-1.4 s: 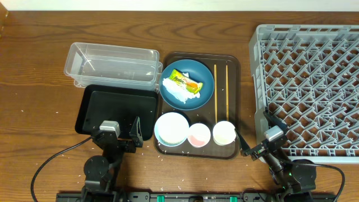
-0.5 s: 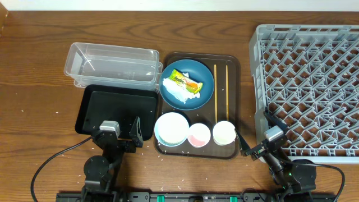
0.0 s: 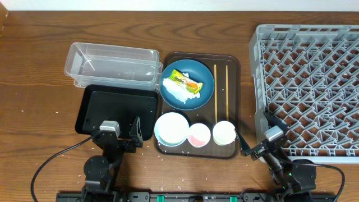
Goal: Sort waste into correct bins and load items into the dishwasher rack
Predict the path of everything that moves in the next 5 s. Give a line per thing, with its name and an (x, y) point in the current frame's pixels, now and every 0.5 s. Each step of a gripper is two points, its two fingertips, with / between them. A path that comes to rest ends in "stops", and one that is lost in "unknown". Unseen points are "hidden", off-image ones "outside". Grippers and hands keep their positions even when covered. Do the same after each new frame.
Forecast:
robot's left gripper: (112, 115)/(138, 117) (112, 115)/(138, 117) (117, 115)/(142, 119) (128, 113)/(152, 124) (139, 97)/(162, 104) (169, 103)/(187, 111) (180, 121)/(202, 131) (179, 120)/(204, 132) (177, 123)/(201, 133) (182, 131)/(200, 138) (194, 137)/(195, 138)
robot's right gripper: (236, 129)/(262, 113) (236, 129)/(262, 113) (236, 128)/(262, 112) (236, 132)/(260, 116) (240, 117)/(267, 105) (236, 120)/(261, 110) (244, 118)/(272, 116) (245, 119)/(272, 118) stops

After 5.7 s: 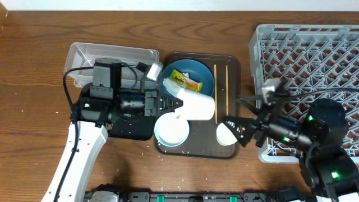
pink cup: (196, 105) (194, 108) (217, 110) (259, 114) (293, 118) (291, 124) (290, 125) (289, 123) stops
robot's left gripper: (182, 104)/(183, 104) (183, 107)/(183, 107) (184, 109)/(184, 109) (184, 107)/(185, 109) (181, 106)/(185, 107) (187, 120)/(197, 122) (194, 128)/(208, 138) (194, 126)/(208, 136) (189, 126)/(204, 137) (193, 123)/(208, 134) (202, 125)/(217, 135)
robot's right gripper: (219, 116)/(233, 98) (192, 118)/(196, 105) (192, 121)/(196, 104) (221, 112)/(228, 103) (295, 122)/(310, 131) (289, 117)/(312, 133) (282, 107)/(306, 121) (290, 137)/(290, 137) (300, 121)/(300, 121) (295, 111)/(307, 119) (306, 104)/(307, 104)

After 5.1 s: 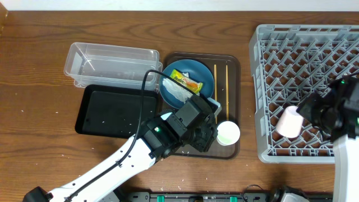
pale green cup: (228, 133) (228, 133) (228, 133) (221, 135) (212, 129) (204, 116) (210, 107) (267, 111) (325, 116) (332, 120) (327, 125)
robot's left gripper: (203, 126)/(217, 136) (203, 127)/(217, 137) (206, 125)/(223, 137) (214, 130)/(216, 132) (194, 103)/(195, 103) (193, 104)/(193, 104) (191, 104)/(191, 104) (188, 101)/(194, 104) (185, 103)/(193, 105) (184, 105)/(192, 107) (182, 108)/(191, 109)
robot's right gripper: (303, 108)/(303, 108) (295, 113)/(302, 118) (280, 112)/(300, 122) (274, 118)/(291, 124) (262, 117)/(277, 115) (224, 122)/(238, 103) (201, 114)/(205, 104) (245, 109)/(257, 106) (330, 117)/(342, 129) (326, 118)/(338, 132) (327, 100)/(342, 120)

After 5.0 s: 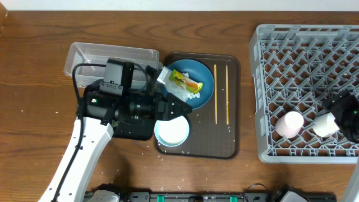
light blue bowl: (172, 129) (172, 129) (172, 129) hidden hidden (151, 105) (148, 104) (143, 101) (140, 102) (137, 104) (139, 106)
white rice: (173, 128) hidden hidden hidden hidden hidden hidden (135, 117) stops
robot's left gripper: (182, 108)/(191, 109) (171, 125)/(188, 129) (185, 131)/(195, 135) (188, 132)/(189, 133) (191, 130)/(192, 130) (162, 104)/(163, 104) (143, 95)/(143, 95) (135, 94)/(135, 94) (132, 98)/(132, 98) (132, 99)/(132, 99) (132, 101)/(132, 101)
robot's right gripper: (327, 100)/(342, 120) (290, 104)/(311, 115) (285, 109)/(307, 118) stops

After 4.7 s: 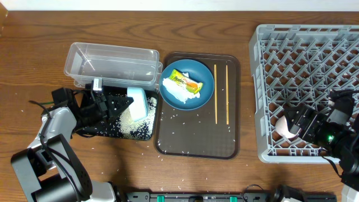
light blue bowl: (137, 104) (140, 108) (159, 113) (187, 135) (194, 131) stops
yellow-green snack wrapper: (186, 81) (186, 81) (186, 81) (186, 81) (186, 81) (186, 81) (187, 81) (190, 81) (191, 82) (191, 83) (174, 75)
robot's left gripper: (132, 99)/(132, 99) (134, 103)/(134, 103) (159, 112)/(159, 112) (189, 131)/(192, 133) (189, 115)/(204, 124) (175, 80)/(197, 89) (173, 81)/(195, 81) (179, 83)/(196, 75) (180, 81)/(185, 78) (182, 80)/(183, 80) (173, 63)/(173, 63)

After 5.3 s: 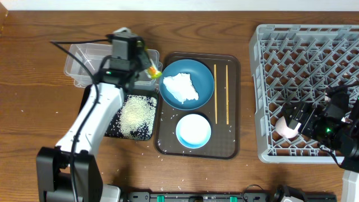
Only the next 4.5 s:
yellow-green snack wrapper: (149, 63) hidden (137, 68) (137, 68) (137, 68) (137, 68) hidden (137, 68) stops
crumpled white napkin: (181, 88) (181, 88) (181, 89) (181, 78) (164, 59) (140, 58) hidden (134, 67) stops
robot's left gripper: (138, 54)/(139, 54) (149, 71)/(166, 70) (174, 91)/(192, 97) (184, 97)/(185, 97) (153, 56)/(154, 57) (136, 62)/(155, 61) (125, 77)/(148, 78) (124, 92)/(151, 94) (123, 92)/(152, 95) (116, 94)/(147, 97)
robot's right gripper: (282, 108)/(305, 119) (282, 108)/(305, 119) (282, 109)/(304, 121) (281, 110)/(304, 121) (281, 110)/(304, 122) (281, 111)/(304, 122) (278, 112)/(300, 120) (256, 117)/(280, 118) stops

